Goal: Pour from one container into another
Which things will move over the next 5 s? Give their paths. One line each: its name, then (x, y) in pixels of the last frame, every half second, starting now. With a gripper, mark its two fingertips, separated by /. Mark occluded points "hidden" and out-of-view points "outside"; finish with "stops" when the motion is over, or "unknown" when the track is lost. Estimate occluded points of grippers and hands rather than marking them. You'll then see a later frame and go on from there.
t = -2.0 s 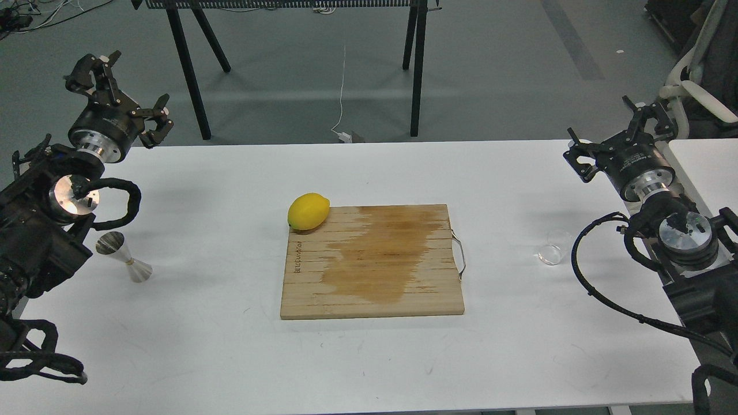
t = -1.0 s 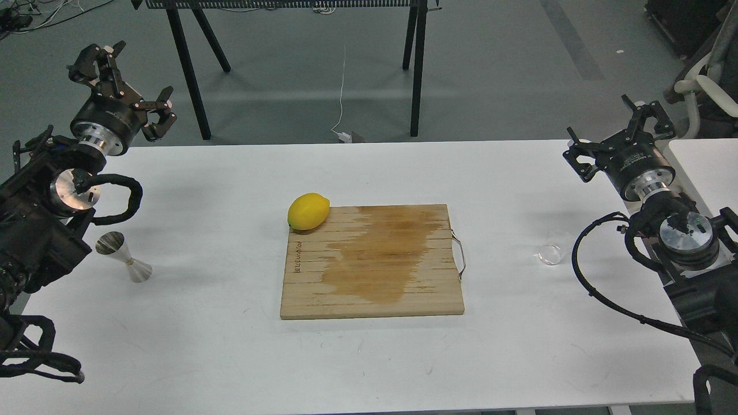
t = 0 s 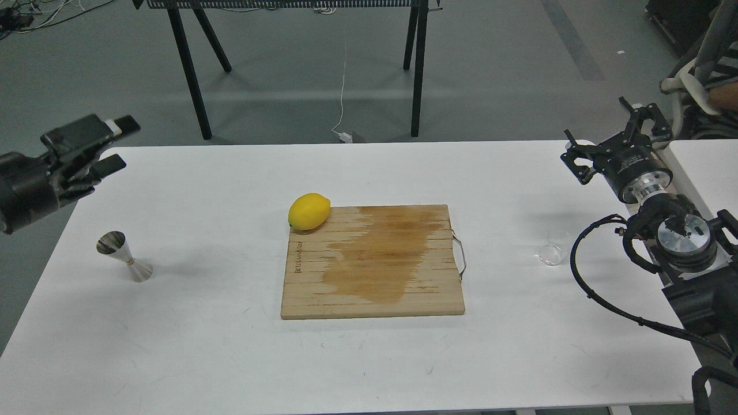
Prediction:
steel jigger: (125, 256) (125, 256) (125, 256) (125, 256) (125, 256) (125, 256) (124, 256) (114, 256) (116, 250) (109, 191) (176, 111)
robot's left gripper: (132, 115)/(121, 150) (139, 243)/(98, 237) (134, 261)/(87, 257) (137, 263)/(91, 263) (141, 259)/(96, 262) (138, 256)/(97, 259) (140, 259)/(116, 261) (125, 258)/(123, 258) (125, 252)/(125, 252) (117, 190)/(117, 190) (182, 113)/(182, 113)
robot's right gripper: (622, 99)/(571, 128) (626, 97)/(575, 126) (627, 96)/(575, 125) (623, 99)/(573, 128) (623, 99)/(572, 129) (623, 98)/(573, 127) (631, 96)/(580, 126) (631, 96)/(580, 126) (631, 95)/(580, 125) (632, 89)/(580, 120) (660, 84)/(606, 116)

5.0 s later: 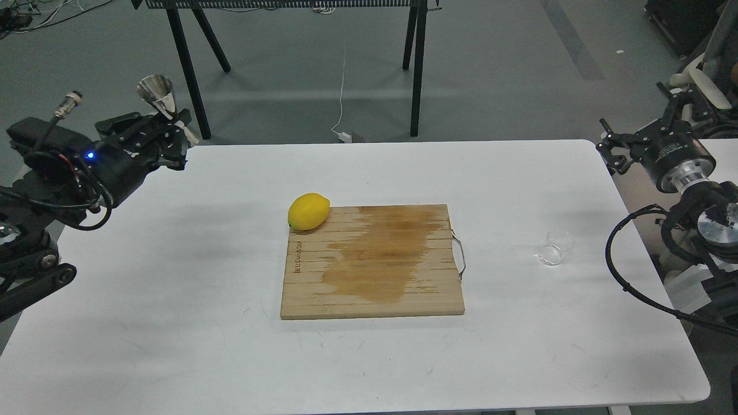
steel jigger: (170, 110) (340, 153) (433, 206) (426, 208) (405, 214) (395, 229) (390, 236) (384, 244) stops
robot's left gripper: (177, 113)/(177, 113) (351, 161)/(351, 161) (435, 214)/(435, 214) (437, 219)/(437, 219) (409, 222)/(409, 222) (401, 236)/(399, 234) (402, 244)/(389, 234) (407, 250)/(383, 232) (411, 258)/(377, 231) (417, 257)/(383, 229) (421, 257)/(386, 229)

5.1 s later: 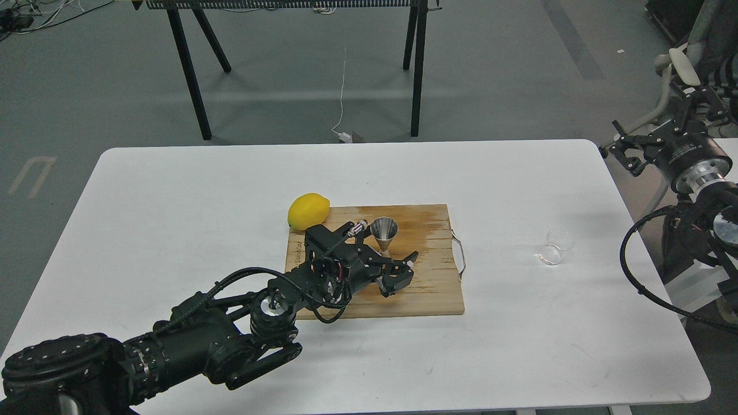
robot's left gripper: (417, 257)/(382, 228) (404, 255)/(369, 227) (366, 253)/(332, 225) (282, 199)/(242, 177) (178, 62)/(152, 91) (144, 56)/(162, 104) (132, 50)/(157, 99) (130, 47)/(156, 96) (128, 46)/(155, 96) (113, 39)/(140, 89) (101, 31)/(129, 83)
robot's right gripper: (673, 84)/(619, 118) (673, 84)/(619, 118) (673, 83)/(619, 117) (674, 82)/(620, 117) (668, 75)/(614, 111) (660, 60)/(612, 105) (661, 88)/(640, 142) (642, 134)/(628, 186) (684, 150)/(635, 196) (685, 229)/(628, 247) (658, 258)/(604, 262)

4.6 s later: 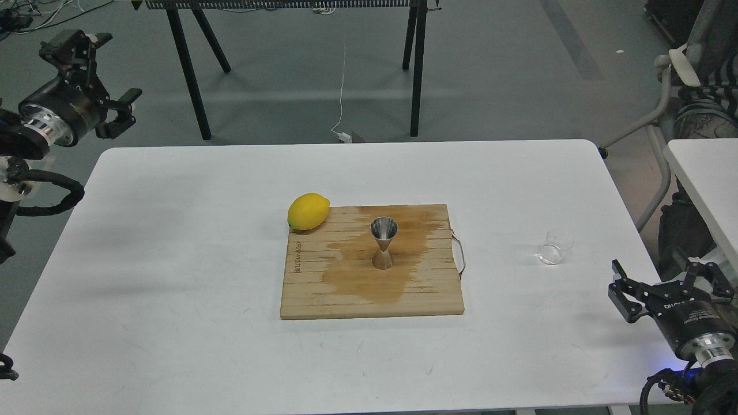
small clear glass beaker: (555, 248) (555, 248) (555, 248) (555, 248) (555, 248) (553, 247) (549, 244) (538, 227) (516, 185) (474, 159) (435, 168)
robot's left gripper: (107, 37)/(134, 88) (104, 29)/(132, 81) (104, 28)/(132, 80) (92, 24)/(122, 77) (81, 22)/(112, 75) (80, 22)/(111, 75) (79, 21)/(110, 75) (74, 20)/(106, 74) (74, 16)/(105, 70) (68, 5)/(103, 61) (56, 2)/(92, 58)
robot's right gripper: (677, 247)/(621, 259) (644, 262)/(591, 267) (624, 238)/(573, 244) (594, 238)/(548, 245) (578, 242)/(533, 250) (567, 241)/(531, 247) (554, 239)/(538, 243) (543, 230)/(534, 233) (516, 184)/(515, 185) (474, 144)/(474, 145) (433, 164)/(432, 165)

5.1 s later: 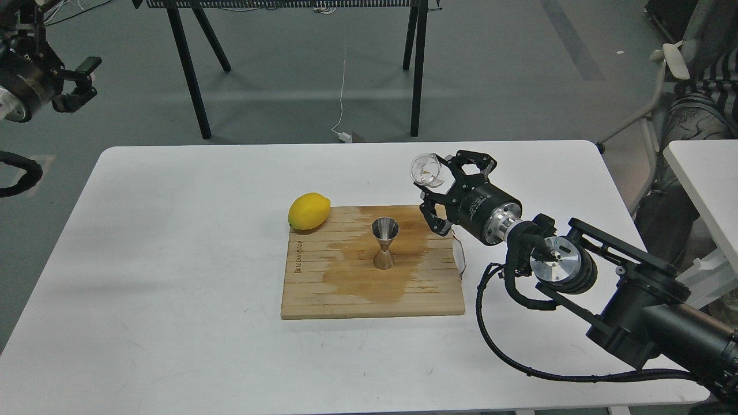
small clear glass beaker: (428, 172) (415, 175) (407, 186) (395, 193) (397, 195) (395, 197) (393, 200) (390, 202) stops
robot's left gripper: outside/(92, 56) outside/(84, 51) outside/(83, 51) outside/(82, 48) outside/(78, 47) outside/(76, 46) outside/(76, 43) outside/(76, 41) outside/(75, 39) stops
robot's right gripper: (426, 166)/(426, 167) (415, 168)/(414, 169) (404, 179)/(404, 180) (394, 183)/(394, 184) (393, 186)/(393, 187) (393, 189)/(393, 190) (391, 192)/(391, 193) (389, 192)/(389, 193) (388, 194)/(389, 195) (390, 194)/(391, 195) (385, 191)/(386, 192)

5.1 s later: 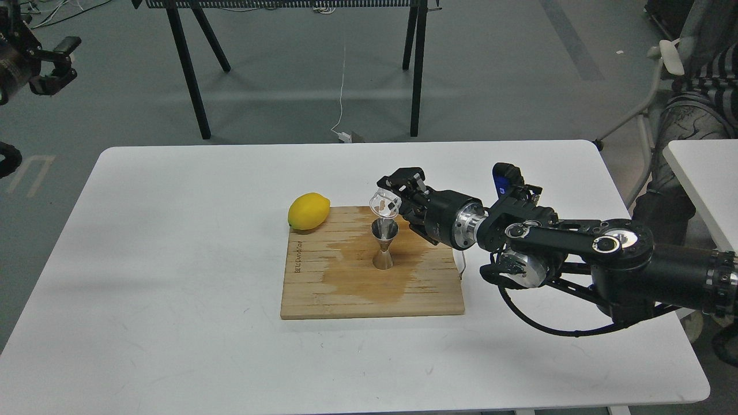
small clear glass beaker: (386, 203) (385, 204) (385, 205) (386, 204) (387, 202) (382, 179) (449, 181) (541, 202) (591, 222) (569, 230) (547, 241)
robot's left gripper: outside/(71, 36) outside/(69, 35) outside/(69, 35) outside/(59, 24) stops
robot's right gripper: (385, 191)/(385, 192) (383, 191)/(384, 192) (382, 193)/(383, 194) (383, 188)/(384, 189) (385, 190)/(386, 191) (381, 169)/(381, 171) (459, 112)/(458, 114) (596, 145)/(595, 145) (588, 218)/(586, 218) (568, 227)/(561, 226) (568, 239)/(527, 236)

